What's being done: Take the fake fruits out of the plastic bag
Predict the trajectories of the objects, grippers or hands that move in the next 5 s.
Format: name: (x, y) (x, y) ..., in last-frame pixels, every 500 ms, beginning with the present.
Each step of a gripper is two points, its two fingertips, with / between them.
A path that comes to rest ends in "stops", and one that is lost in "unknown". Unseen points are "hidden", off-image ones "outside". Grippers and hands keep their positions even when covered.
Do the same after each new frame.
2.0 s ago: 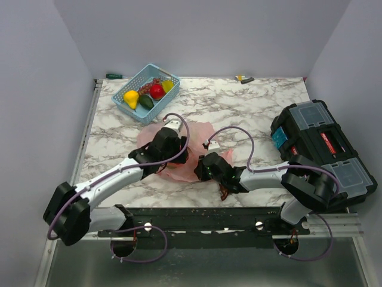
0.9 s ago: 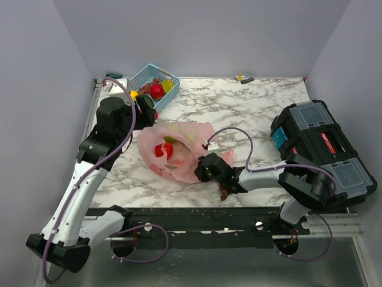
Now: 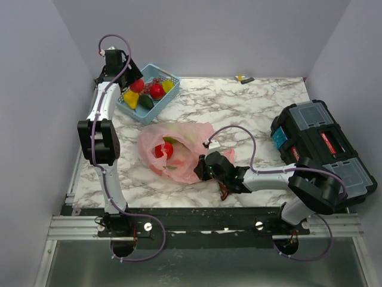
small red fruit: (137, 85) (142, 111) stops
red apple: (164, 150) (164, 150) (164, 150) hidden (164, 150) hidden hidden hidden hidden (177, 161) (176, 141)
robot's left gripper: (127, 83)/(140, 75) (128, 98)/(144, 87) (152, 137)/(168, 140) (181, 166)/(197, 173) (187, 161)/(203, 167) (175, 162)/(189, 167) (158, 152)/(173, 153) (154, 146)/(173, 146) (159, 145)/(173, 146) (170, 157)/(183, 160) (172, 141)/(184, 147)
robot's right gripper: (194, 170)/(197, 169) (195, 169)/(198, 168) (195, 164)/(202, 162) (211, 151)/(232, 149) (218, 157)/(232, 155) (216, 155)/(217, 155) (209, 164)/(209, 164) (210, 165)/(210, 165) (210, 168)/(210, 168) (211, 166)/(211, 166) (213, 163)/(213, 163)

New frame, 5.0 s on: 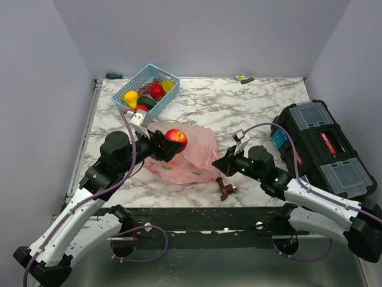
pink plastic bag: (180, 153) (177, 152) (177, 152) (177, 153) (177, 154) (178, 153) (179, 153) (179, 155) (178, 154) (173, 156) (167, 163)
red apple: (176, 140) (146, 103) (140, 92) (148, 93) (153, 96) stops
green pear: hidden (169, 138) (169, 138) (169, 138) (169, 138) (169, 138) (169, 138) (168, 140) (167, 140) hidden (170, 149)
robot's left gripper: (170, 137)/(182, 142) (135, 104)/(148, 97) (134, 94)/(141, 83) (134, 98)/(144, 83) (134, 99)/(145, 85) (164, 135)/(175, 143) (179, 166)/(191, 170) (175, 157)/(188, 158) (166, 156)/(178, 156) (166, 161)/(177, 162) (168, 163)/(180, 163)
robot's right gripper: (213, 163)/(213, 163) (214, 162)/(214, 162) (215, 162)/(215, 162) (215, 163)/(215, 163) (212, 164)/(212, 164) (208, 163)/(208, 163) (215, 150)/(218, 149) (201, 146)/(217, 135) (190, 170)/(203, 156) (192, 149)/(192, 149) (181, 150)/(181, 150)

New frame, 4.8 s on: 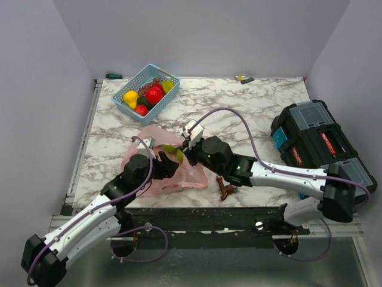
pink plastic bag: (164, 162) (172, 164) (180, 165) (183, 166) (180, 165) (180, 164) (186, 161) (190, 151) (189, 143) stops
green pear: (170, 149) hidden hidden (187, 172) (177, 162) (181, 164) (178, 167) (180, 150) (166, 115) (143, 85) (134, 83)
green apple: (181, 156) hidden hidden (189, 155) (183, 165) hidden (187, 160) (191, 153) hidden (189, 152) (189, 152)
dark round fruit: hidden hidden hidden hidden (174, 150) hidden hidden (186, 143) stops
robot's left gripper: (167, 163)/(178, 163) (172, 163)/(189, 161) (181, 160)/(192, 159) (179, 166)/(190, 168) (167, 158)/(179, 159) (170, 146)/(182, 147) (172, 166)/(182, 170) (175, 147)/(185, 153) (157, 107)/(172, 108) (133, 82)/(145, 75) (124, 87)/(133, 77)
robot's right gripper: (180, 147)/(180, 147) (187, 158)/(187, 158) (196, 164)/(196, 164) (200, 152)/(201, 152) (198, 156)/(198, 156) (200, 163)/(200, 163) (210, 142)/(210, 142) (214, 136)/(214, 136) (220, 138)/(220, 138) (217, 130)/(217, 130) (214, 129)/(214, 129)

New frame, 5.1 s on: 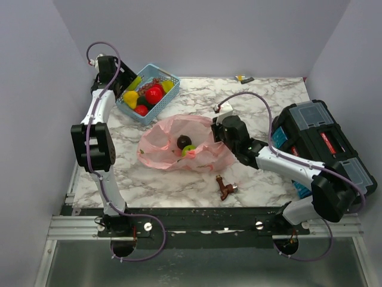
pink plastic bag: (186, 143) (187, 143) (196, 151) (200, 159) (198, 162) (194, 161) (196, 161) (196, 158) (196, 154) (195, 147) (195, 148)
green pear: (133, 83) (135, 100) (132, 104) stops
green apple: (189, 152) (193, 144) (194, 142) (195, 143) (193, 142) (191, 141) (192, 141) hidden hidden hidden (192, 143)
robot's left gripper: (124, 86)/(134, 75) (121, 98)/(134, 83) (166, 129)/(181, 130) (167, 149)/(182, 151) (154, 152)/(173, 151) (172, 162)/(186, 173) (187, 158)/(199, 161) (184, 148)/(199, 146) (185, 139)/(203, 137) (182, 133)/(199, 132) (185, 135)/(198, 136)
robot's right gripper: (213, 127)/(213, 127) (199, 113)/(205, 109) (202, 142)/(219, 131) (218, 159)/(238, 154) (221, 165)/(222, 165) (210, 161)/(210, 161) (213, 161)/(215, 160) (205, 121)/(224, 119) (206, 112)/(219, 115) (201, 115)/(212, 118) (213, 119)/(229, 122)

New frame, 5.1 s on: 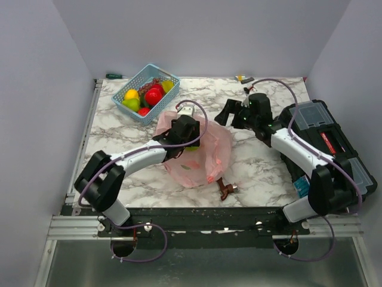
pink plastic bag: (195, 149) (195, 156) (192, 156) (192, 156) (192, 156) (192, 156) (190, 156) (182, 157) (181, 158) (181, 156) (182, 151)
green apple: (192, 143) (196, 168) (165, 115) (136, 91) (135, 80) (150, 73) stops
robot's left gripper: (185, 136)/(198, 137) (193, 159)/(203, 163) (160, 107)/(173, 111) (123, 91)/(133, 82) (121, 84)/(130, 70) (122, 92)/(134, 76) (151, 115)/(164, 112) (188, 155)/(201, 161) (178, 154)/(193, 156) (173, 147)/(185, 146) (171, 135)/(185, 132)
robot's right gripper: (215, 119)/(232, 122) (223, 134)/(239, 136) (224, 137)/(240, 138) (223, 138)/(240, 138) (223, 140)/(239, 140) (222, 141)/(238, 141) (215, 144)/(231, 143) (207, 151)/(223, 149) (199, 157)/(215, 154) (205, 156)/(205, 156) (196, 148)/(208, 146)

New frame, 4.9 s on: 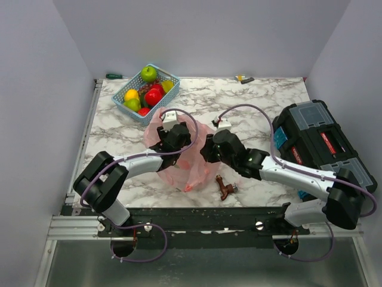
pink plastic bag: (181, 151) (185, 148) (186, 143) (187, 142) (178, 140) (174, 144) (179, 151) (186, 155) (186, 145) (202, 122) (204, 121)
dark round fruit: hidden hidden hidden hidden hidden hidden hidden hidden (165, 141) (143, 102) (136, 74)
robot's left gripper: (171, 136)/(185, 133) (173, 133)/(187, 131) (174, 129)/(189, 127) (173, 133)/(189, 132) (176, 135)/(188, 135) (176, 139)/(188, 139) (177, 143)/(189, 143) (175, 145)/(187, 146) (156, 136)/(169, 138) (135, 102)/(145, 96) (127, 75)/(137, 69)
robot's right gripper: (201, 151)/(205, 150) (205, 91)/(218, 94) (185, 110)/(192, 113) (181, 121)/(184, 125) (183, 132)/(184, 137) (185, 131)/(189, 138) (214, 127)/(227, 133) (201, 161)/(214, 155) (204, 145)/(222, 146) (224, 126)/(243, 130) (234, 123)/(254, 126)

